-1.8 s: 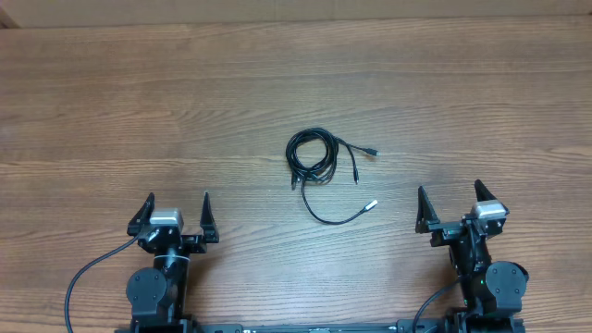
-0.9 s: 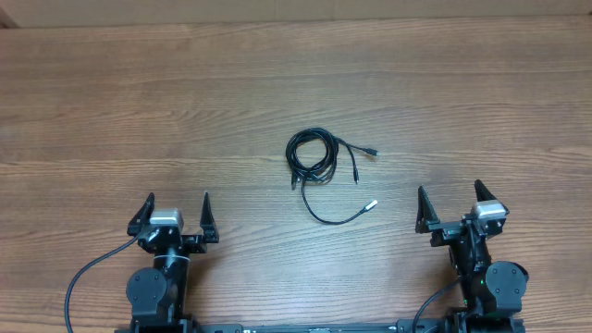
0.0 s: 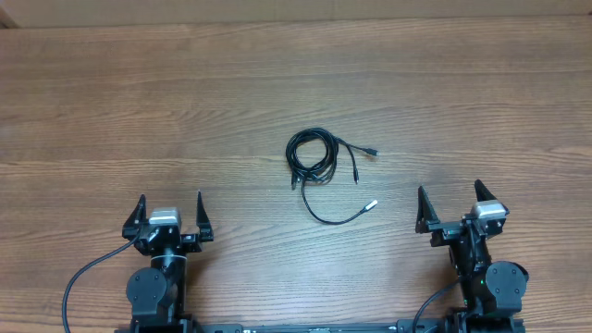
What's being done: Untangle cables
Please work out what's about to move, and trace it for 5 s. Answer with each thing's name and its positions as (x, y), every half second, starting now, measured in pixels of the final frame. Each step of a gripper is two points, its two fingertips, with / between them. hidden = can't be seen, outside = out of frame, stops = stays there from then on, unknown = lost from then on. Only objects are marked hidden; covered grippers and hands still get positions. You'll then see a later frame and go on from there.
robot's left gripper: (147, 197)/(198, 194) (150, 197)/(201, 195) (144, 188)/(196, 184) (165, 153)/(212, 153) (180, 147)/(223, 141) (181, 147)/(223, 140) (192, 128)/(238, 125) (208, 129)/(251, 128) (220, 125)/(261, 124) (241, 119)/(277, 121) (276, 146)/(296, 150)
robot's right gripper: (424, 188)/(474, 182) (424, 188)/(474, 182) (423, 194)/(472, 189) (425, 187)/(472, 187) (431, 161)/(480, 165) (425, 160)/(472, 163) stops

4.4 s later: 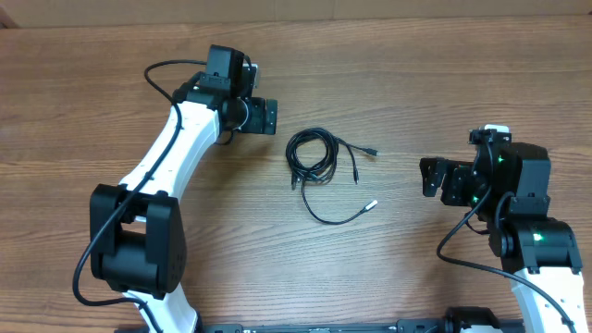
black cable with silver tip: (320, 177) (320, 177) (321, 177) (329, 177) (338, 163) (355, 129) (365, 127) (350, 137) (327, 142) (329, 179) (335, 213)
black cable with USB plug: (314, 157) (314, 157) (315, 157) (321, 162) (327, 159) (350, 125) (361, 117) (350, 122) (335, 127) (337, 162) (340, 190)
black cable with black plugs: (323, 154) (323, 154) (323, 156) (327, 161) (329, 163) (348, 133) (364, 124) (353, 127) (333, 130) (340, 166) (348, 197)
robot's left gripper: (237, 118)/(275, 120) (269, 141)/(299, 146) (291, 151)/(291, 151) (312, 136)/(312, 136) (338, 124)/(338, 124) (364, 71)/(364, 71) (363, 79)/(363, 79) (290, 99)/(314, 104) (285, 86)/(319, 93) (299, 97)/(324, 101) (320, 105)/(321, 105)
robot's right gripper: (424, 163)/(472, 166) (424, 163)/(471, 166) (419, 156)/(465, 157) (396, 142)/(424, 144) (362, 160)/(386, 162) (360, 148)/(384, 152) (383, 143)/(383, 143) (378, 123)/(378, 123) (361, 122)/(361, 122) (350, 120)/(350, 120) (352, 116)/(353, 115)

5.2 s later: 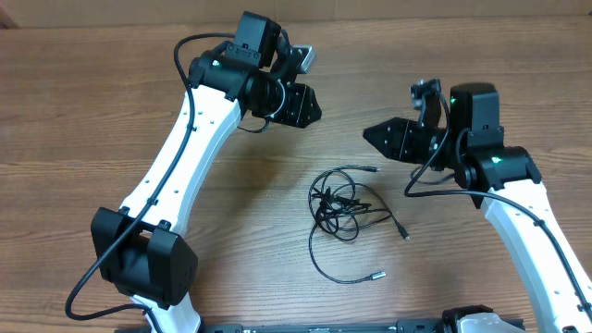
black cable with silver tip: (338, 226) (338, 226) (338, 226) (338, 226) (336, 222) (340, 215) (345, 209) (346, 194) (352, 167) (342, 152) (327, 136)
black cable with USB plug: (340, 199) (340, 199) (340, 199) (340, 199) (341, 197) (352, 194) (358, 191) (361, 179) (352, 160) (336, 147) (338, 119)
black cable with black plugs: (352, 207) (352, 207) (352, 207) (352, 207) (350, 204) (359, 201) (364, 199) (362, 190) (359, 168) (347, 148) (344, 130)
robot's left gripper: (304, 112)/(320, 115) (290, 152)/(319, 149) (307, 186)/(333, 175) (318, 202)/(342, 189) (334, 185)/(334, 185) (344, 174)/(344, 174) (356, 166)/(356, 166) (377, 142)/(377, 142) (331, 101)/(331, 101) (292, 135)/(292, 135) (323, 78)/(323, 78)
robot's right gripper: (367, 134)/(377, 136) (370, 190)/(406, 207) (369, 190)/(399, 215) (371, 195)/(394, 217) (355, 198)/(375, 214) (351, 201)/(368, 213) (358, 192)/(373, 202) (363, 202)/(364, 202) (403, 202)/(403, 202) (424, 153)/(437, 161) (356, 149)/(384, 152)

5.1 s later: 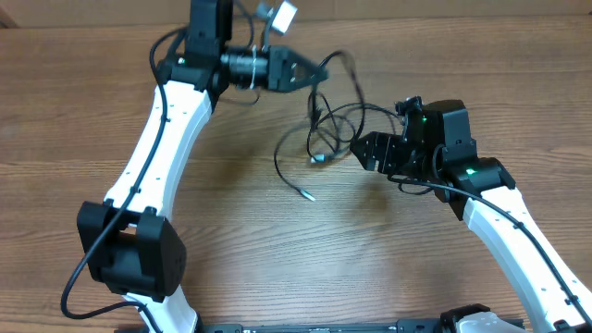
black cable with silver tip: (326, 132) (330, 118) (329, 126) (332, 132) (312, 140) (301, 143) (311, 143) (328, 142) (391, 156) (410, 141) (426, 91)
black cable with USB plug: (339, 114) (348, 103) (343, 108) (343, 107) (322, 108) (317, 112) (323, 111) (330, 110) (371, 144) (376, 144) (370, 143)
black cable with black plugs: (345, 128) (335, 125) (313, 137) (320, 143) (296, 151) (282, 154) (288, 154) (296, 154) (344, 153) stops
robot's left gripper: (332, 70)/(332, 70) (338, 86)/(338, 86) (358, 65)/(359, 66) (342, 59)/(342, 59) (324, 53)/(325, 53) (325, 52)/(326, 52) (326, 51)/(326, 51) (308, 55)/(308, 55) (225, 40)/(225, 40) (248, 55)/(254, 56) (270, 66)/(275, 67)
robot's right gripper: (354, 144)/(382, 147) (361, 132)/(390, 134) (357, 134)/(386, 134) (367, 141)/(375, 142) (401, 140)/(417, 147) (338, 147)/(353, 152) (330, 158)/(344, 169) (369, 181)/(370, 181) (489, 170)/(489, 170) (467, 87)/(467, 87) outside

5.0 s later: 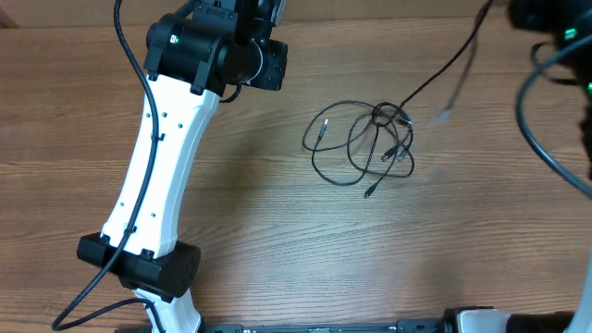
black cable with silver tip: (427, 88) (490, 111) (501, 133) (485, 124) (481, 124) (481, 124) (480, 123) (475, 121) (470, 111) (486, 112) (540, 214)
black cable with USB plug: (370, 143) (389, 145) (394, 148) (392, 149) (393, 149) (395, 151) (397, 153) (392, 152) (363, 141) (264, 102) (228, 111)
black cable with black plugs: (349, 153) (367, 150) (369, 153) (366, 154) (367, 154) (369, 156) (373, 158) (371, 157) (353, 147) (291, 115) (268, 121)
robot's left gripper: (271, 66)/(276, 67) (273, 68)/(277, 69) (308, 79)/(325, 83) (363, 112)/(396, 115) (389, 134)/(424, 130) (383, 160)/(416, 158) (382, 161)/(411, 163) (382, 164)/(393, 165) (358, 145)/(358, 145) (220, 66)/(220, 66) (237, 73)/(237, 73)

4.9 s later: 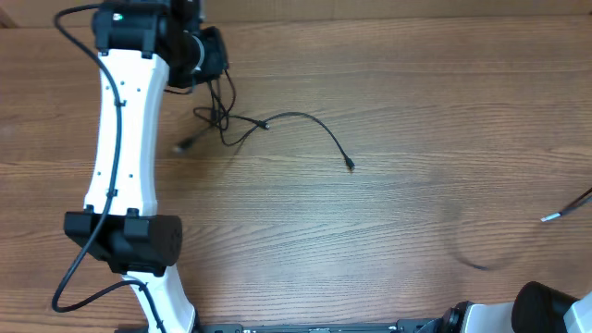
black cable with silver tip: (541, 222) (535, 182) (529, 175) (527, 179) (529, 181) (531, 184) (532, 188) (537, 190) (544, 190) stops
black cable with USB plug: (219, 111) (262, 111) (274, 112) (271, 112) (271, 112) (271, 112) (271, 112) (282, 120) (302, 132) (303, 140) (304, 147)
black cable with black plugs: (264, 121) (283, 122) (292, 122) (292, 122) (292, 122) (292, 122) (292, 122) (294, 128) (296, 138) (298, 149) (301, 160)
robot's left gripper: (223, 71)/(223, 71) (274, 86)/(274, 86) (274, 86)/(274, 86) (274, 86)/(274, 86) (273, 86)/(273, 86) (273, 86)/(273, 86) (273, 86)/(273, 86) (276, 80)/(276, 80) (303, 88)/(325, 93) (226, 81)/(257, 80) (197, 109)/(229, 105)
robot's right gripper: outside outside outside outside outside outside outside outside (562, 49)/outside (502, 74)/(545, 96) (454, 102)/(501, 120)

